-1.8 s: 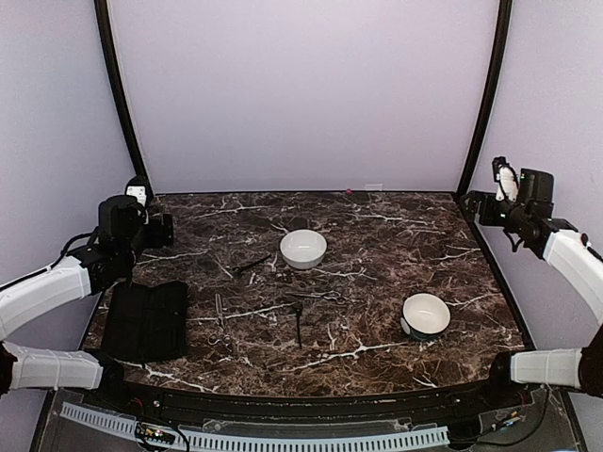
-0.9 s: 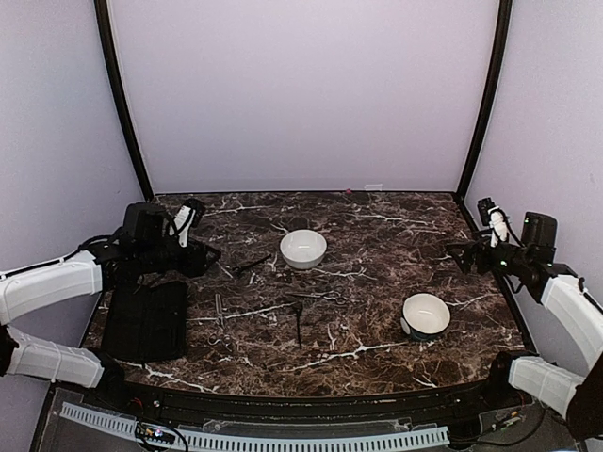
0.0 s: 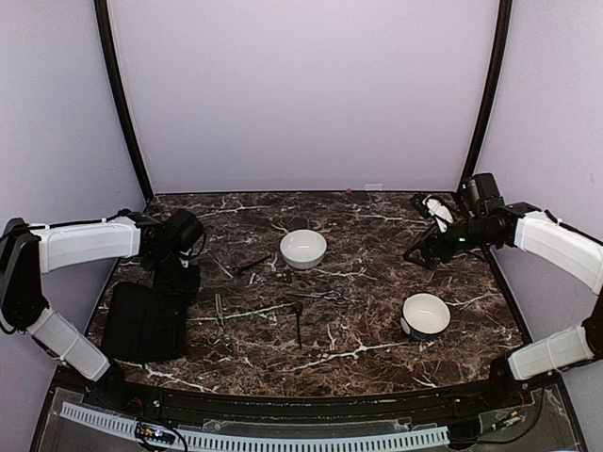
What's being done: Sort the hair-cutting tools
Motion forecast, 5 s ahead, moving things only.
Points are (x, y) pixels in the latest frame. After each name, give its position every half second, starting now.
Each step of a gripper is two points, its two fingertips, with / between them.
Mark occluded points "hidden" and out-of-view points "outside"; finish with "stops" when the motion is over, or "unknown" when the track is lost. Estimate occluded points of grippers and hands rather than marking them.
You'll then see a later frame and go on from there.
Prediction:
black zip tool case: (146, 321) (146, 321) (146, 321) (146, 321) (146, 321) (146, 321) (146, 321) (146, 321) (148, 321) (148, 320) (195, 329)
silver thinning scissors: (220, 323) (220, 323) (220, 323) (236, 324) (280, 326) (314, 326) stops
black hair clip: (299, 322) (299, 322) (299, 322) (299, 322) (310, 325) (327, 328) (332, 328) stops
robot's left gripper: (183, 298)/(195, 297) (193, 304)/(206, 304) (210, 314)/(225, 314) (234, 326)/(239, 326) (288, 332)/(291, 332) (320, 327)/(325, 328) (203, 291)/(221, 294) (181, 284)/(195, 285) (189, 295)/(194, 295) (185, 299)/(187, 299) (243, 327)/(243, 327)
robot's right gripper: (404, 257)/(422, 237) (406, 257)/(423, 235) (406, 260)/(422, 238) (405, 263)/(421, 241) (407, 262)/(423, 240) (408, 261)/(425, 239) (409, 264)/(426, 242) stops

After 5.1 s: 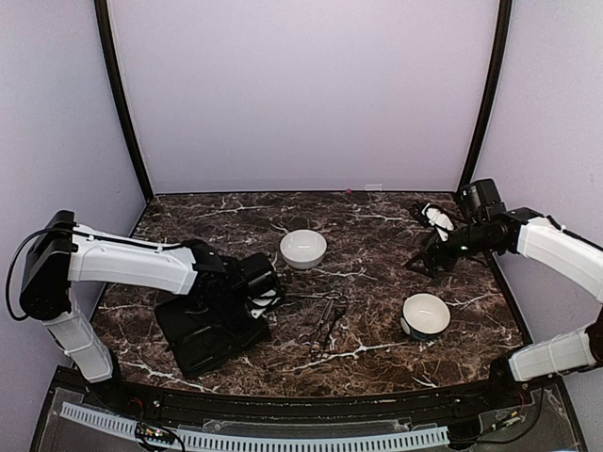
black zip tool case: (211, 331) (224, 338) (227, 336) stops
silver scissors: (320, 297) (320, 297) (320, 297) (320, 297) (320, 297) (320, 297) (320, 297) (320, 297) (319, 270) (318, 235) (319, 213)
robot's left gripper: (253, 341)/(253, 341) (261, 369)/(261, 369) (272, 359)/(273, 365) (254, 275)/(275, 296) (215, 269)/(240, 274) (204, 272)/(229, 274) (203, 273)/(228, 276) (207, 278)/(232, 281) (219, 283)/(245, 288) (276, 255)/(299, 257) (322, 245)/(341, 244)
robot's right gripper: (407, 266)/(422, 244) (402, 274)/(412, 252) (391, 279)/(397, 259) (355, 270)/(359, 257) (319, 295)/(321, 279) (312, 298)/(314, 285) (314, 302)/(315, 293) (318, 299)/(318, 297) (319, 268)/(319, 266) (313, 232)/(314, 230) (317, 212)/(319, 211)

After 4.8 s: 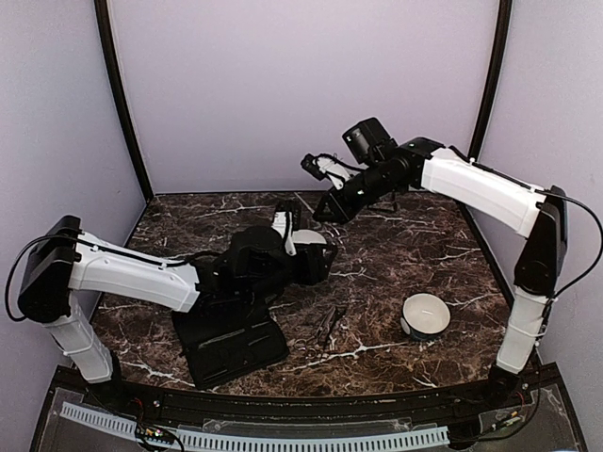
black zip tool case: (229, 334) (229, 334) (229, 334) (229, 334) (229, 334) (229, 334) (233, 333) (269, 310) (274, 309) stops
silver scissors: (318, 216) (320, 208) (305, 198) hidden hidden (167, 230) (172, 242) (188, 251) (223, 271) (273, 321) (285, 337)
robot's left gripper: (314, 247)/(335, 248) (326, 231)/(337, 229) (330, 231)/(331, 231) (253, 235)/(254, 235) (181, 268)/(182, 269) (161, 255)/(162, 256) (166, 264)/(168, 264) (181, 274)/(182, 274) (205, 296)/(206, 296) (254, 349)/(254, 349) (270, 354)/(270, 354)
robot's right gripper: (316, 217)/(318, 216) (316, 202)/(318, 201) (318, 202)/(324, 197) (355, 239)/(361, 223) (322, 306)/(322, 293) (265, 303)/(268, 289) (262, 295)/(262, 295) (304, 271)/(304, 270) (303, 272)/(309, 263) (332, 286)/(329, 268) (317, 329)/(306, 310)

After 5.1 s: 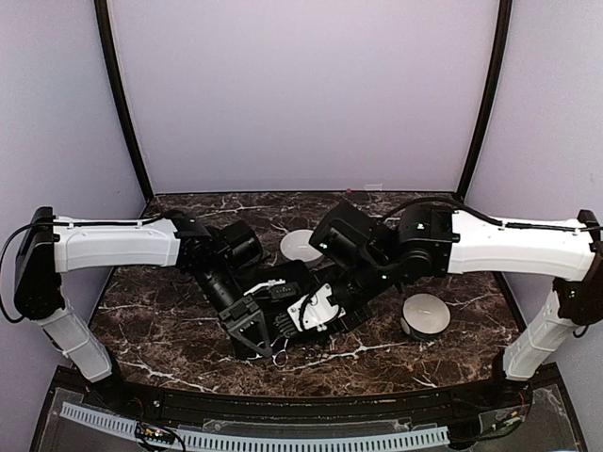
black zip tool case: (275, 309) (275, 309) (272, 307) (267, 298) stops
silver scissors: (285, 338) (284, 336) (284, 324) (277, 313) stops
silver thinning scissors: (316, 334) (316, 334) (314, 334) (302, 331) stops
robot's left gripper: (270, 355)/(270, 355) (268, 353)/(269, 354) (227, 281)/(237, 286) (212, 283)/(225, 289) (239, 260)/(253, 273) (280, 285)/(291, 297) (287, 308)/(292, 313) (283, 312)/(289, 319) (288, 308)/(292, 312) (289, 309)/(294, 314) (287, 308)/(288, 309)
robot's right gripper: (315, 330)/(303, 310) (302, 322)/(298, 314) (304, 321)/(303, 317) (292, 306)/(292, 304) (309, 291)/(310, 276) (381, 280)/(387, 264) (386, 271)/(392, 256) (385, 274)/(390, 258) stops

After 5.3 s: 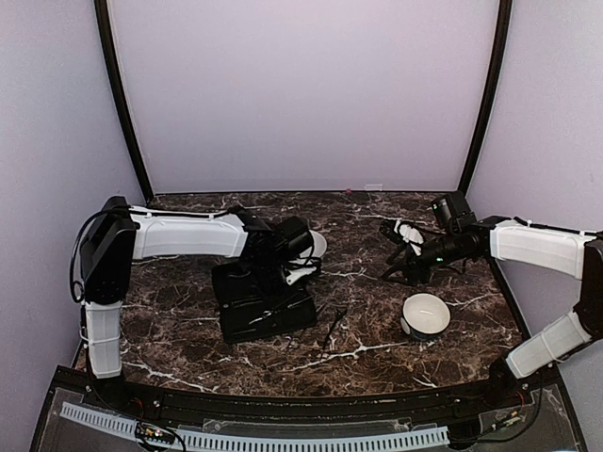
silver scissors: (275, 312) (258, 314) (258, 315) (258, 315) (258, 315) (244, 313) (224, 315) (216, 317) (230, 319) (241, 317) (244, 317)
robot's left gripper: (283, 307)/(283, 307) (260, 303)/(263, 307) (259, 300)/(267, 309) (262, 309)/(267, 314) (265, 312)/(267, 314) (248, 306)/(249, 308) (200, 316)/(200, 320) (209, 316)/(210, 320) (225, 319)/(226, 322) (240, 318)/(241, 321) (250, 315)/(251, 319)
robot's right gripper: (384, 277)/(388, 262) (383, 278)/(388, 263) (383, 279)/(388, 264) (383, 281)/(387, 266) (382, 284)/(387, 269) (382, 284)/(386, 270) (378, 287)/(382, 273) stops

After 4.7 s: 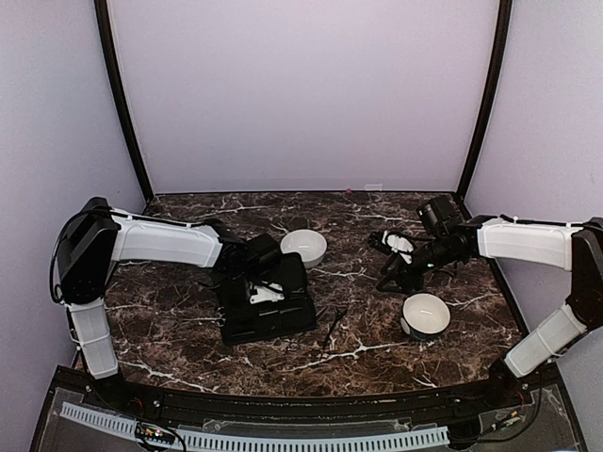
silver scissors: (242, 317) (245, 317) (248, 315) (248, 315) (251, 315) (259, 314) stops
robot's left gripper: (244, 317)/(245, 320) (253, 311)/(254, 318) (235, 297)/(239, 306) (216, 312)/(217, 312) (225, 318)/(227, 319) (242, 317)/(243, 318) (244, 316)/(245, 317) (222, 249)/(234, 257) (186, 250)/(218, 264) (188, 256)/(219, 266) (195, 263)/(225, 273)
robot's right gripper: (378, 288)/(382, 273) (378, 289)/(382, 274) (372, 287)/(375, 273) (323, 307)/(327, 294) (313, 321)/(317, 309) (313, 322)/(316, 310) (313, 322)/(317, 309) (327, 308)/(327, 291) (306, 324)/(303, 310) (284, 351)/(282, 340) (284, 361)/(282, 351)

